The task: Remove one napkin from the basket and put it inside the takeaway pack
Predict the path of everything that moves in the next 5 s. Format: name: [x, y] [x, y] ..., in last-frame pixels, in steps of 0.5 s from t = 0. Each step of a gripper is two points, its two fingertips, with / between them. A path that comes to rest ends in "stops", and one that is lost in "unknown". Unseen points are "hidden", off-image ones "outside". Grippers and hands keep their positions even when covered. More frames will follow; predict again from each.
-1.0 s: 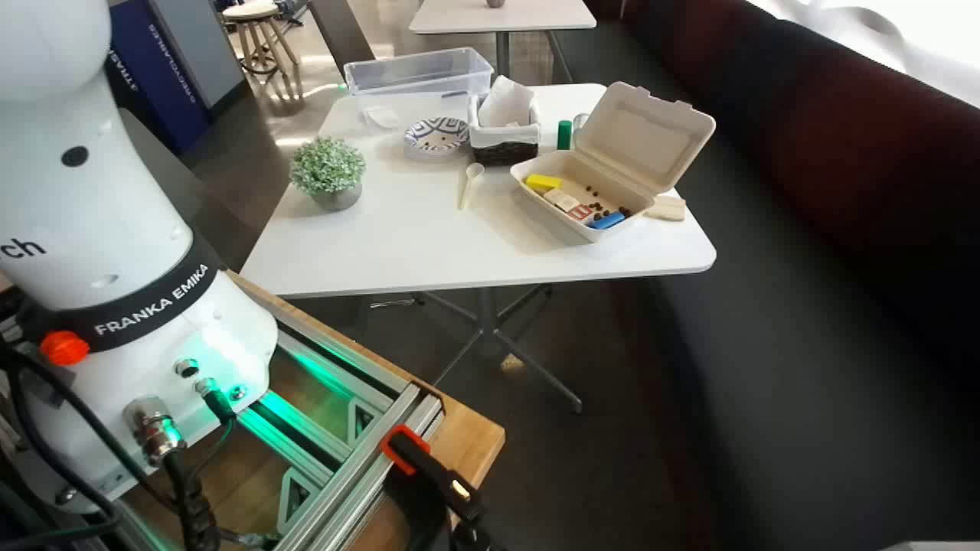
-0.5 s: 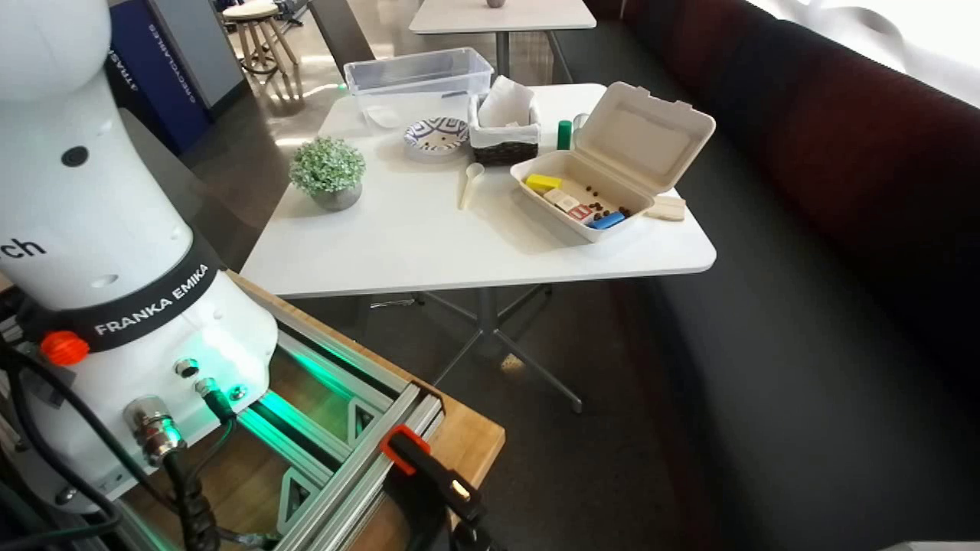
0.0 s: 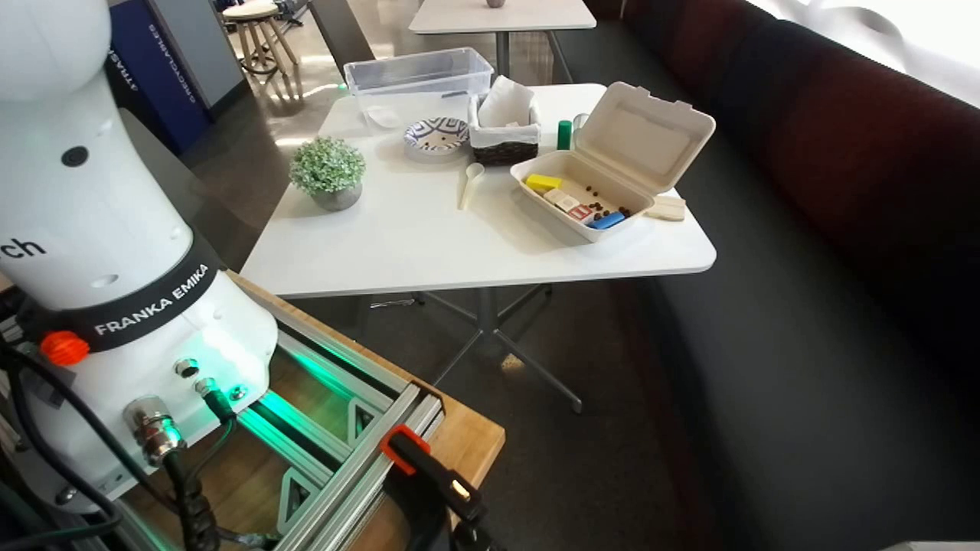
gripper: outside outside outside outside outside outside outside [497, 21]/[496, 7] [497, 44]/[498, 35] [502, 59]/[503, 51] [504, 74]/[506, 67]

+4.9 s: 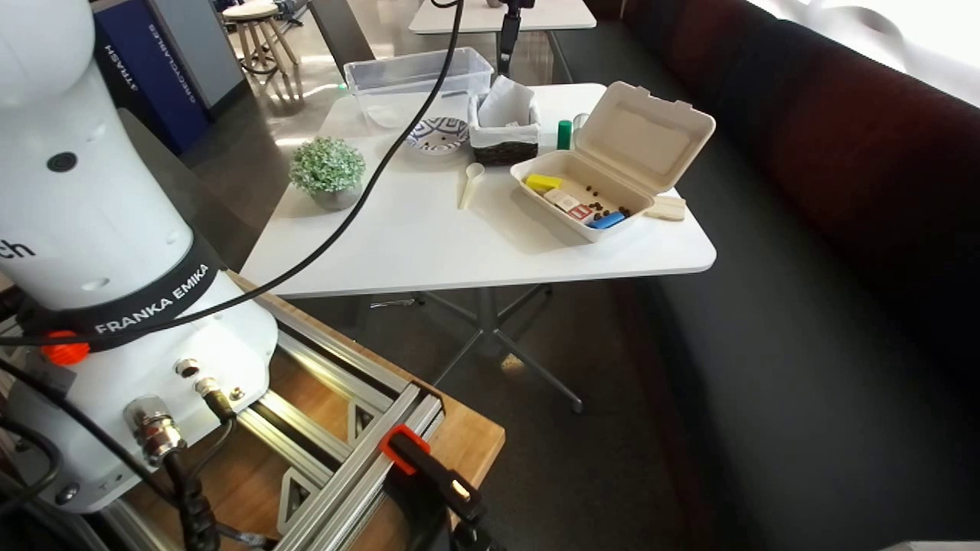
white paper napkin: [504, 109] [504, 109] [504, 109] [504, 109] [503, 108] [503, 107] [502, 106] [492, 76] [497, 67] [505, 77] [494, 98]
gripper: [504, 72]/[506, 65] [506, 80]/[507, 74] [506, 81]/[508, 74] [505, 83]/[506, 77] [504, 83]/[505, 78] [504, 83]/[505, 82] [499, 78]/[499, 78] [484, 44]/[485, 44] [491, 33]/[491, 33] [497, 42]/[497, 42] [479, 75]/[480, 75]

